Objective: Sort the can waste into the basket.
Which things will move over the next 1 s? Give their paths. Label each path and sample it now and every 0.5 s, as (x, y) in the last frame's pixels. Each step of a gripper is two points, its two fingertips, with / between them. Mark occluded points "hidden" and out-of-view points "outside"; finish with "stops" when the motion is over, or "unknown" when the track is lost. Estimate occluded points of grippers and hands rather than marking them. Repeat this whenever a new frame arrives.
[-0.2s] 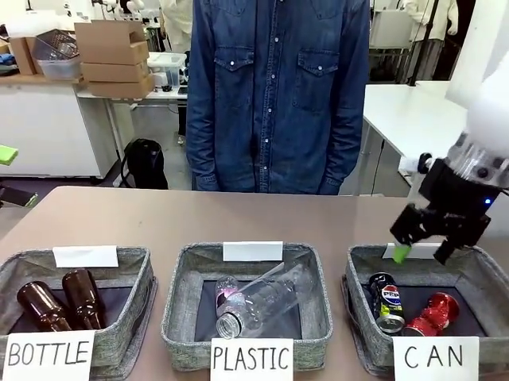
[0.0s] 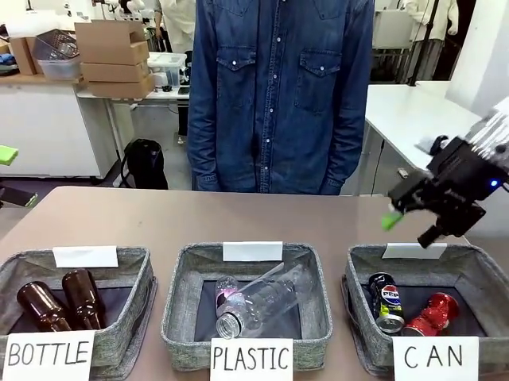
robot's right gripper: (422, 247)/(385, 229) (391, 184)/(385, 137) (397, 203)/(382, 161)

